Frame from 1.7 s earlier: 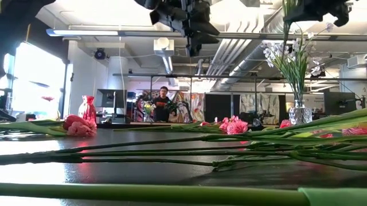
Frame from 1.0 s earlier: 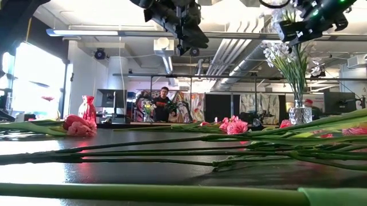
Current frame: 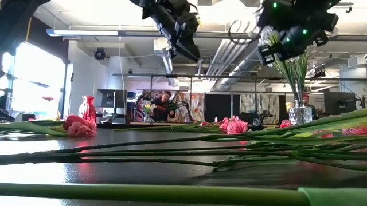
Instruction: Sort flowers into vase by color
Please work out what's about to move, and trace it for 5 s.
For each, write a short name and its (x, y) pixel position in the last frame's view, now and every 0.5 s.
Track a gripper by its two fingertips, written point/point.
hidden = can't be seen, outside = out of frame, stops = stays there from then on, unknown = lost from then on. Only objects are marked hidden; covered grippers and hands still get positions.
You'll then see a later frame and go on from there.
white flower stem: (278, 55) (278, 51) (271, 48) (260, 52) (252, 58) (257, 56) (264, 61) (274, 63) (284, 65) (288, 67) (288, 67)
right gripper: (279, 58)/(283, 59) (279, 57)/(283, 57) (273, 55)/(276, 56) (263, 59)/(266, 59) (257, 65)/(260, 64) (262, 63)/(266, 62) (268, 69)/(271, 68) (276, 69)/(279, 69) (285, 71)/(289, 70) (287, 78)/(293, 78) (286, 78)/(294, 79)

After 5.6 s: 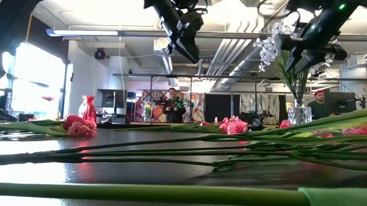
pink blossom spray with dark stem: (247, 145) (247, 145) (247, 145) (247, 145) (247, 145) (251, 133) (261, 101) (261, 70) (220, 43) (186, 19) (169, 9)
left gripper: (196, 64)/(198, 60) (200, 65)/(203, 62) (193, 88)/(196, 85) (183, 74)/(195, 70) (195, 96)/(212, 92) (216, 116)/(233, 112) (230, 98)/(241, 95) (234, 79)/(240, 75) (200, 49)/(204, 46) (173, 25)/(176, 23) (160, 13)/(163, 10)
right gripper: (285, 72)/(295, 73) (265, 39)/(268, 49) (264, 50)/(270, 59) (276, 50)/(284, 62) (299, 41)/(309, 57) (320, 32)/(329, 49) (324, 29)/(333, 45) (323, 30)/(331, 44) (300, 47)/(305, 57) (270, 47)/(276, 56) (249, 47)/(256, 56)

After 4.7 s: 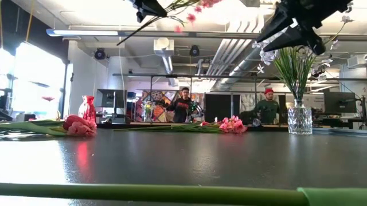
pink blossom spray with dark stem: (175, 10) (165, 6) (165, 2) (194, 2) (202, 5) (191, 18) (162, 23) (135, 29) (121, 35) (115, 39) (112, 42)
left gripper: (164, 17)/(167, 14) (159, 9)/(162, 7) (164, 1)/(166, 0) (193, 0)/(195, 0) (201, 4)/(202, 4) (193, 25)/(194, 22) (162, 30)/(163, 27) (136, 38)/(137, 35) (120, 44)/(121, 41) (113, 46)/(114, 44) (109, 49)/(110, 46)
right gripper: (256, 42)/(263, 51) (244, 52)/(251, 61) (234, 62)/(242, 70) (237, 65)/(245, 73) (244, 73)/(252, 81) (247, 76)/(255, 82) (243, 80)/(252, 85) (239, 84)/(247, 89) (232, 85)/(240, 90) (228, 84)/(236, 90) (228, 85)/(236, 90)

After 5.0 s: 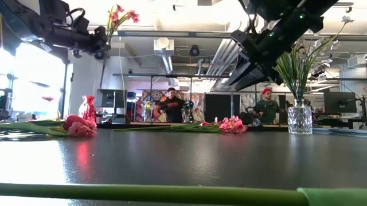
pink blossom spray with dark stem: (112, 42) (112, 49) (111, 57) (112, 67) stops
left gripper: (109, 49)/(110, 46) (107, 55)/(108, 53) (106, 65)/(107, 63) (106, 70)/(108, 66) (103, 70)/(109, 66) (99, 65)/(105, 61) (94, 63)/(100, 58) (95, 64)/(99, 59) (111, 69)/(114, 63) (117, 103)/(122, 98) (149, 119)/(155, 116)
right gripper: (228, 85)/(236, 90) (228, 85)/(236, 90) (228, 85)/(235, 90) (228, 85)/(235, 90) (228, 85)/(234, 90) (229, 85)/(234, 90) (229, 87)/(235, 91) (229, 88)/(235, 91) (238, 91)/(245, 97) (252, 94)/(261, 101) (262, 94)/(271, 102)

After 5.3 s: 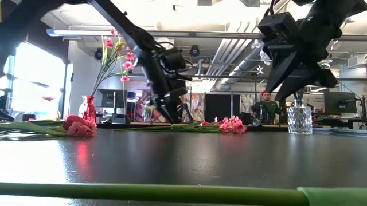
pink flower bunch with green stems: (192, 126) (191, 127) (190, 126) (180, 126) (179, 127) (177, 127) (177, 127) (176, 126) (185, 117) (214, 88) (215, 126)
left gripper: (174, 124)/(179, 122) (174, 129)/(179, 128) (175, 132)/(178, 131) (166, 121)/(168, 120) (161, 126)/(164, 125) (155, 129)/(159, 128) (156, 129)/(158, 129) (154, 132)/(156, 132) (161, 123)/(164, 122) (190, 90)/(193, 88) (187, 108)/(194, 104)
right gripper: (267, 93)/(276, 101) (268, 94)/(279, 102) (265, 93)/(276, 101) (263, 92)/(275, 101) (261, 89)/(273, 98) (259, 88)/(271, 97) (259, 88)/(271, 97) (259, 88)/(271, 97) (259, 88)/(272, 97) (263, 91)/(274, 100) (267, 93)/(278, 102)

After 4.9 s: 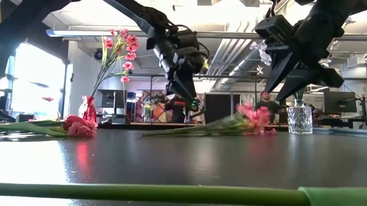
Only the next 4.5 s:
pink flower bunch with green stems: (216, 126) (214, 128) (214, 128) (214, 128) (214, 128) (217, 128) (215, 129) (206, 128) (207, 128) (214, 127)
left gripper: (191, 103)/(197, 98) (179, 123)/(187, 121) (193, 122)/(199, 119) (187, 124)/(194, 121) (196, 123)/(202, 119) (198, 127)/(205, 125) (185, 133)/(192, 132) (173, 125)/(179, 123) (159, 129)/(163, 128) (158, 133)/(163, 132)

